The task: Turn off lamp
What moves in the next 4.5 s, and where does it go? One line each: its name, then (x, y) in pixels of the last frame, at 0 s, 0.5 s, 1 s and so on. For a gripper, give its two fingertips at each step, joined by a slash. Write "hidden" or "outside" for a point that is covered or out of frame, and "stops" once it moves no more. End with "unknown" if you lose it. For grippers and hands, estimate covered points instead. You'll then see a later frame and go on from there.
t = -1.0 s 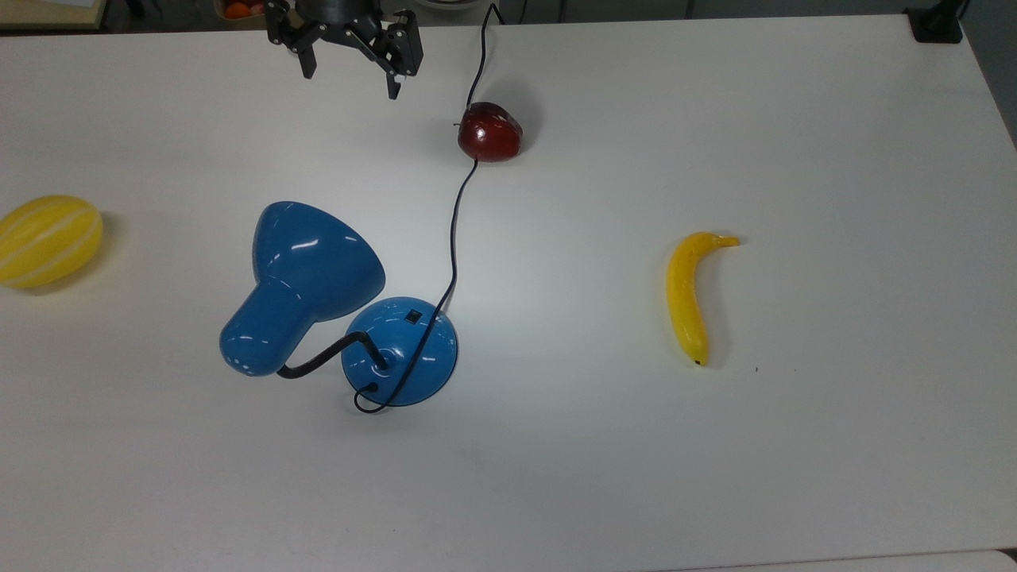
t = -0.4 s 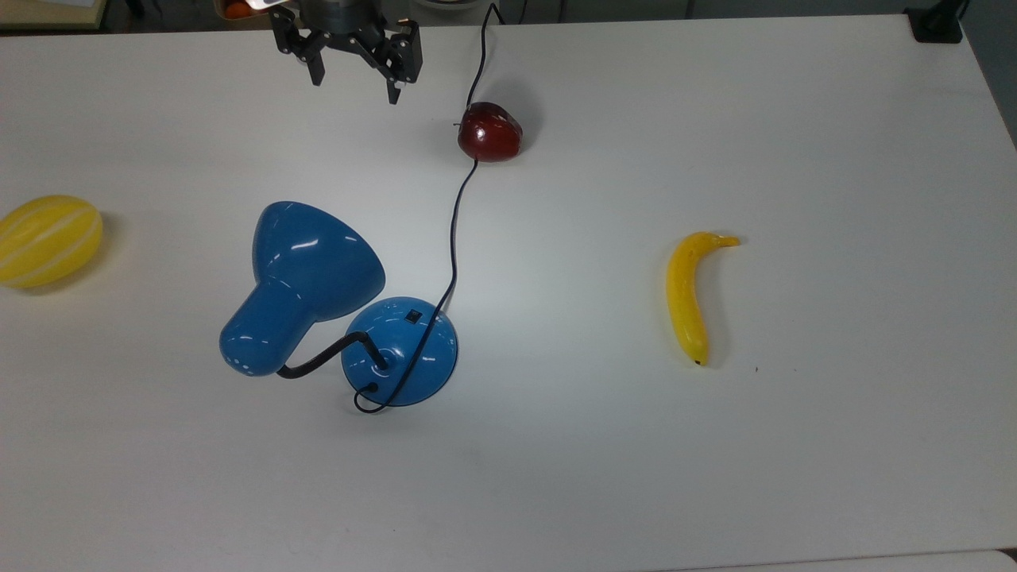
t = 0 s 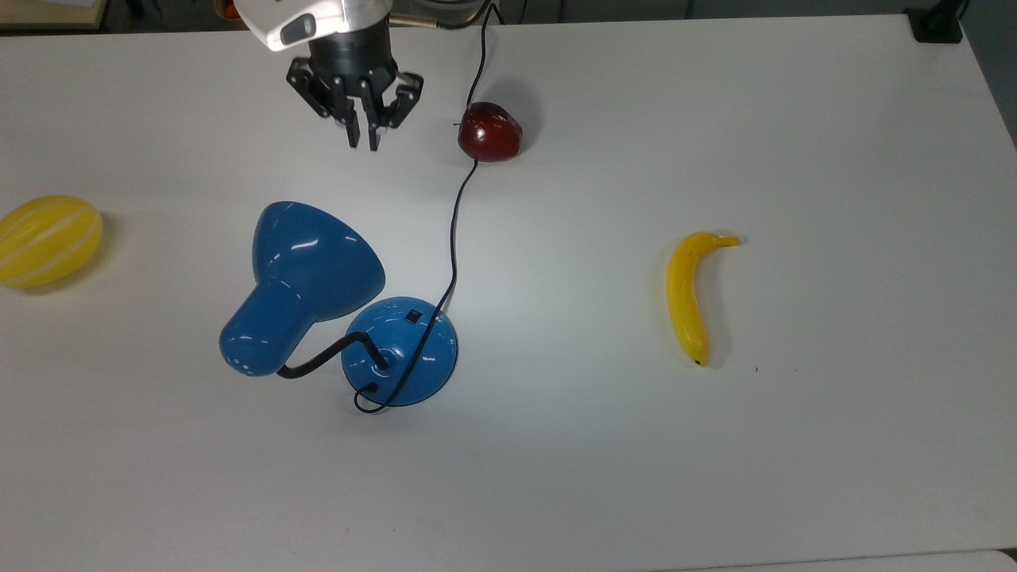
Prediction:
gripper: (356, 142)/(375, 145) (381, 227)/(382, 227) (398, 282)/(398, 282) (415, 303)/(416, 303) (416, 308)/(417, 308) (418, 308)/(418, 308) (415, 293)/(416, 293) (394, 211)/(399, 212) (354, 141)/(417, 155) (333, 88)/(408, 108)

